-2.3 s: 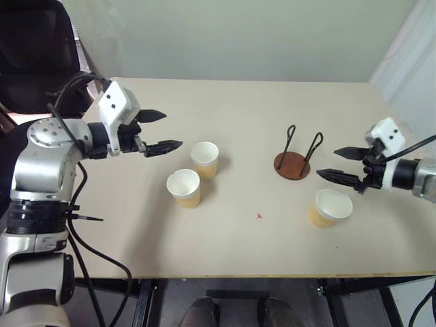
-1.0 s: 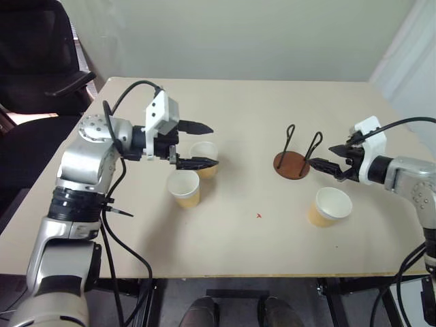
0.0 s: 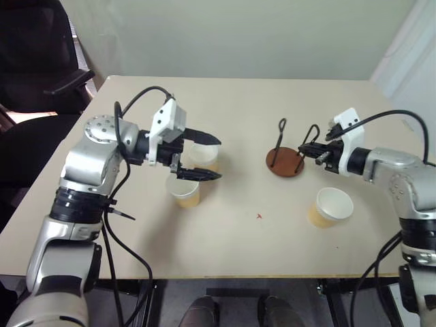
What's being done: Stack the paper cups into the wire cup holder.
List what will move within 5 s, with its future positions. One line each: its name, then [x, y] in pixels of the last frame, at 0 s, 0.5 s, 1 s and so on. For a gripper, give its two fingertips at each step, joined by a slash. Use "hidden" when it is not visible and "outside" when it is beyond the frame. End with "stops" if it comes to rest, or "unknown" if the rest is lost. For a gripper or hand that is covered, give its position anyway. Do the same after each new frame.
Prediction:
wire cup holder with wooden base: [290, 151] [268, 189] [259, 206] stops
yellow and white paper cup: [185, 188] [185, 188] [185, 188] [185, 188] [185, 188] [185, 188] [183, 187] [181, 187] [200, 169] [235, 152] [258, 170]
left gripper: [221, 143]/[222, 176] [219, 165]/[213, 200] [213, 171]/[206, 206] [205, 170]/[195, 204] [197, 169]/[182, 202] [191, 172]/[172, 203] [184, 184]/[173, 201] [177, 196]/[175, 200] [194, 176]/[194, 182] [226, 156]/[227, 165] [249, 173]/[248, 182]
right gripper: [302, 146]/[298, 149] [280, 181]/[278, 185] [271, 195]/[268, 205] [281, 188]/[277, 208] [296, 177]/[290, 207] [308, 168]/[300, 205] [310, 164]/[302, 202] [312, 160]/[304, 200] [329, 166]/[325, 209] [343, 174]/[341, 221] [349, 179]/[345, 225]

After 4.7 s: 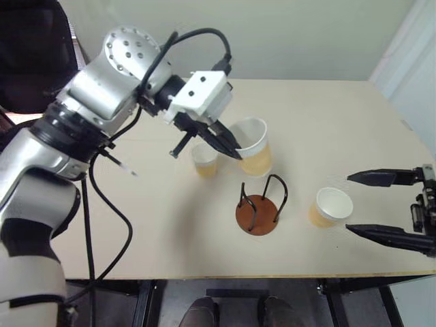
yellow and white paper cup: [251, 147] [263, 186] [258, 201] stops
yellow and white paper cup: [330, 208] [333, 208] [333, 208] [333, 208] [342, 180] [350, 152] [329, 131] [286, 163] [274, 176] [267, 183] [263, 190]
left gripper: [241, 149]/[242, 159] [255, 189]/[253, 197] [292, 138]/[269, 173] [238, 144]/[227, 179] [229, 147]/[220, 181] [220, 150]/[212, 183] [215, 151]/[209, 185] [215, 152]/[209, 186] [216, 153]/[209, 186] [213, 152]/[207, 183] [208, 151]/[204, 177]
right gripper: [347, 178]/[345, 225] [350, 179]/[345, 225] [354, 183]/[342, 219] [332, 195]/[323, 230] [343, 175]/[333, 200] [353, 156]/[342, 171] [336, 139]/[325, 150] [292, 169]/[286, 180] [279, 181]/[274, 191] [286, 172]/[282, 188] [304, 154]/[301, 180]

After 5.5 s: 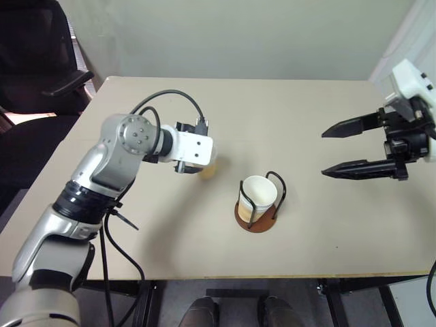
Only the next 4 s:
yellow and white paper cup: [204, 161] [206, 160] [207, 157] [217, 154] [246, 150] [266, 153] [257, 168] [258, 181] [263, 193]
left gripper: [203, 150]/[200, 171] [204, 154]/[201, 168] [205, 157]/[202, 165] [213, 160]/[211, 166] [237, 154]/[236, 161] [255, 155]/[254, 163] [245, 169]/[244, 176] [245, 174]/[235, 185] [271, 139]/[247, 174]
right gripper: [322, 136]/[321, 172] [327, 138]/[326, 174] [332, 138]/[331, 176] [347, 140]/[344, 176] [359, 151]/[354, 189] [371, 159]/[361, 199] [371, 160]/[362, 200] [371, 159]/[362, 199] [367, 156]/[356, 196]

